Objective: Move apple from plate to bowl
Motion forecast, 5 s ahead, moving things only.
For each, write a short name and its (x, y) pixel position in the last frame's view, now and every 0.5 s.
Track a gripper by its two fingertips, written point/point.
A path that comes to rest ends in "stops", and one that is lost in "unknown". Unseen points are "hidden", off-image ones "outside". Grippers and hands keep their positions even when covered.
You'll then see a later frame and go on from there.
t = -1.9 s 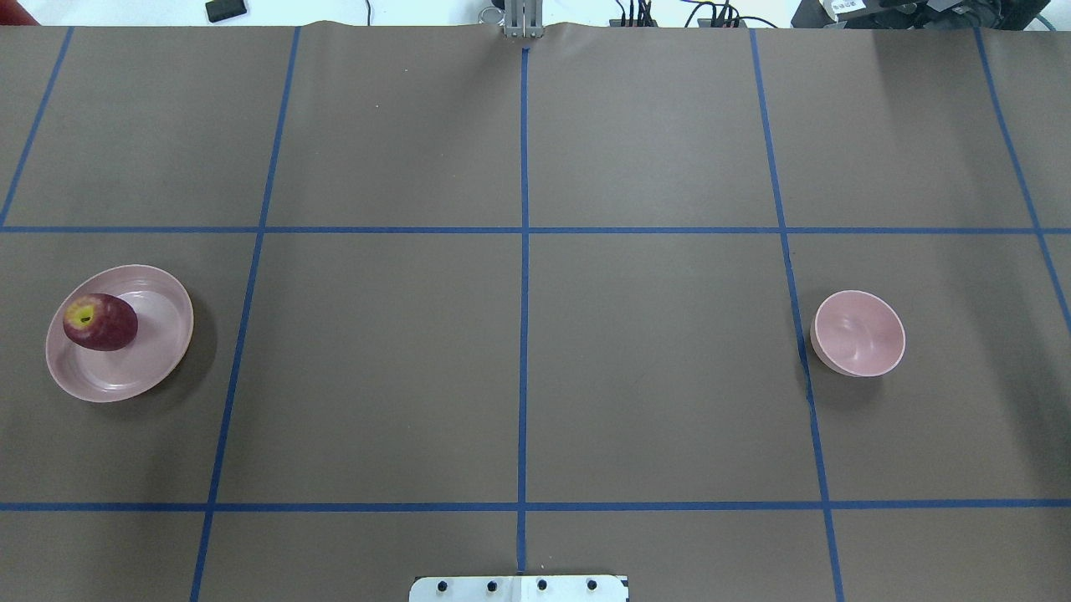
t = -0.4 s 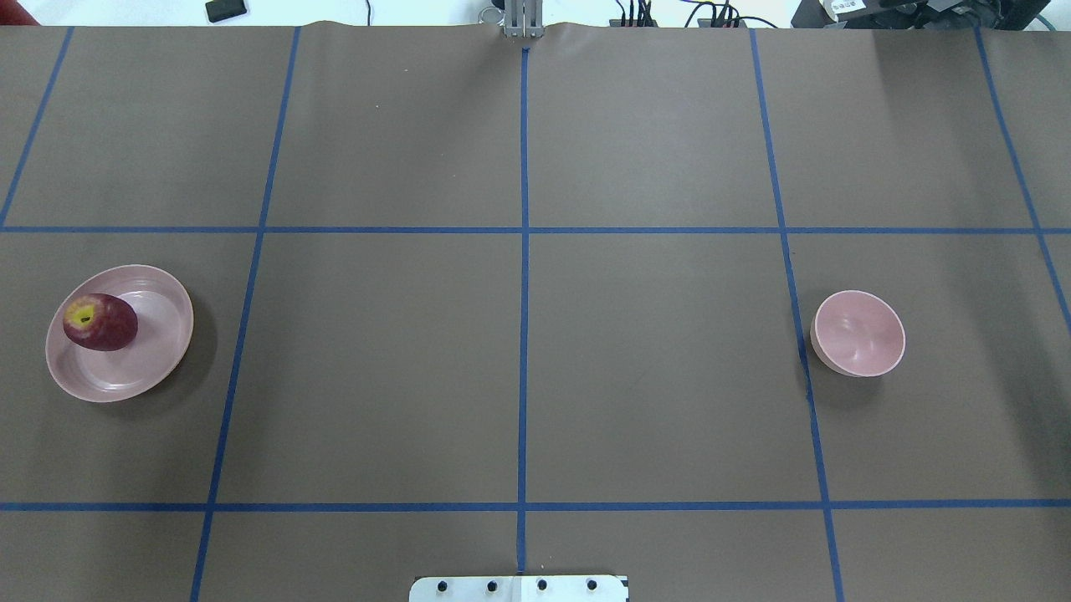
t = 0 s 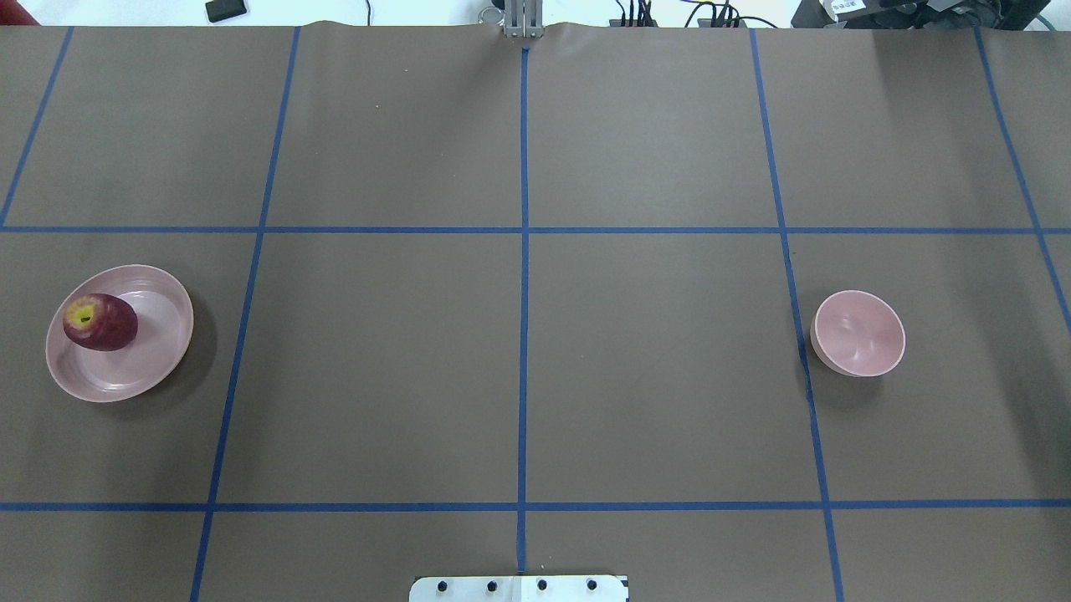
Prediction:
small pink bowl: (859, 333) (859, 333) (859, 333) (859, 333) (859, 333) (859, 333) (842, 322) (733, 281) (604, 241) (527, 226) (514, 232)
robot's left gripper: outside outside outside outside outside outside outside outside outside/(34, 269) outside/(37, 274) outside/(51, 274)
robot's right gripper: outside outside (1004, 283)/(1053, 274) (923, 317)/(970, 309) (884, 332)/(933, 323) (878, 337)/(904, 331) (875, 328)/(877, 328) (773, 282)/(775, 282) (634, 243)/(636, 243) (554, 243)/(556, 244) (553, 247)/(556, 247)

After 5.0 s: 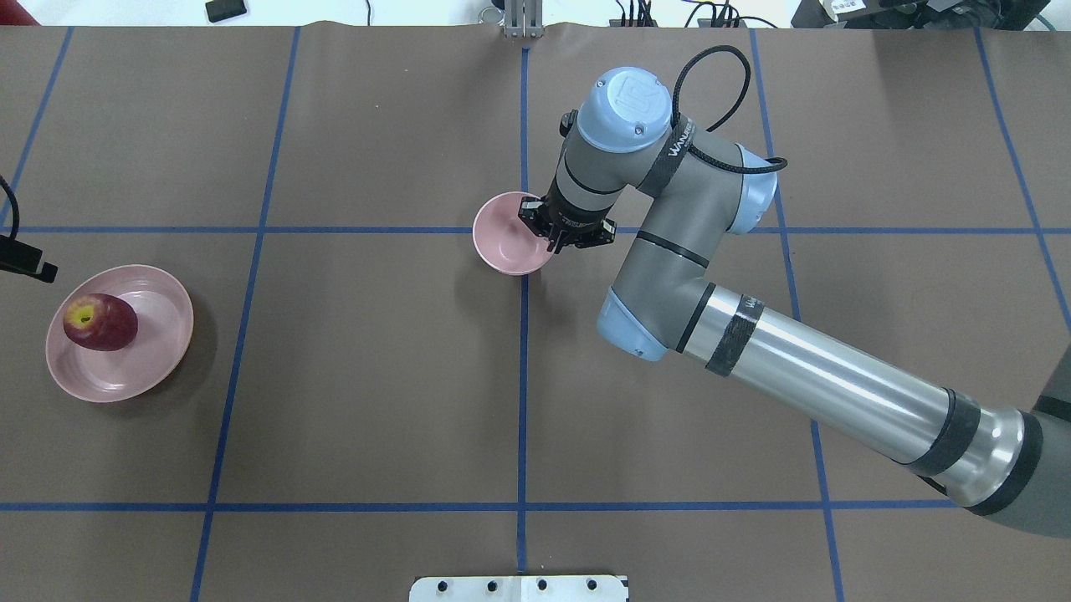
red apple: (100, 321) (100, 321) (100, 321) (100, 321) (100, 321) (108, 321) (152, 311) (300, 273) (448, 236) (533, 222) (527, 235)
robot's left gripper: outside/(51, 274) (17, 282)/(79, 287) (44, 301)/(106, 306) (57, 312)/(118, 319) (67, 314)/(128, 322) (81, 315)/(133, 322) (134, 301)/(184, 306) (351, 259)/(405, 250) (492, 214)/(544, 203) (509, 221)/(560, 212) (499, 233)/(549, 225)
robot's right gripper: (553, 247)/(556, 247) (555, 247)/(557, 248) (541, 237)/(569, 245) (558, 219)/(616, 237) (590, 221)/(648, 241) (598, 221)/(655, 241) (665, 216)/(723, 235) (836, 228)/(894, 234) (939, 247)/(995, 244) (948, 250)/(1004, 247) (948, 251)/(1004, 248)

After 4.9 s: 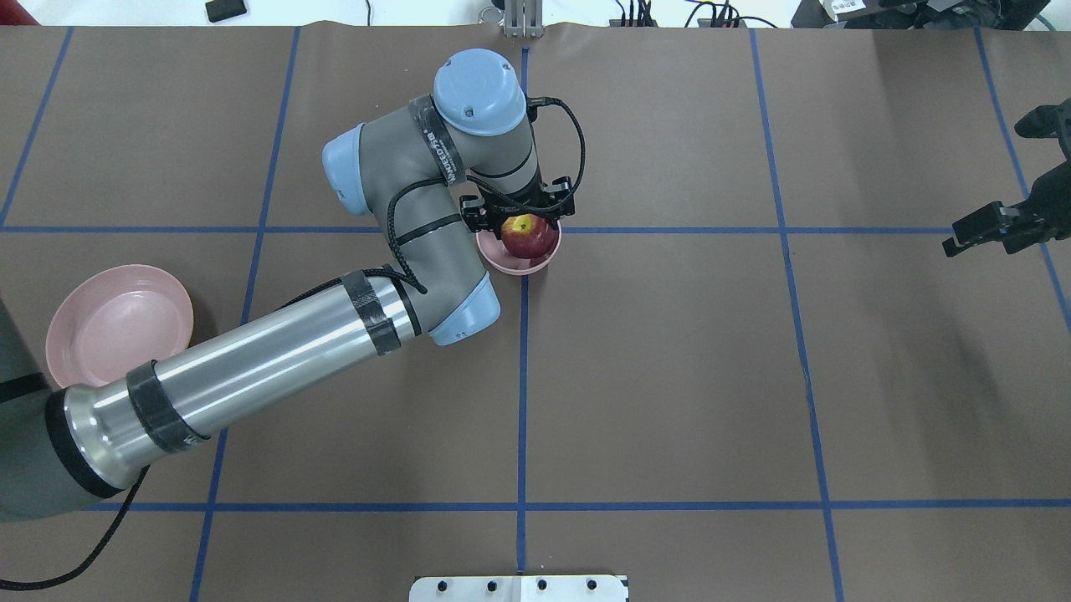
robot's left gripper: (504, 231)/(554, 223) (490, 231)/(548, 222) (437, 236)/(498, 228) (202, 240)/(264, 250) outside/(16, 247) outside outside outside outside outside outside
robot's right gripper: (948, 250)/(1004, 247) (948, 251)/(1005, 248) (949, 250)/(1006, 248) (994, 245)/(1051, 239) outside outside outside outside outside outside outside

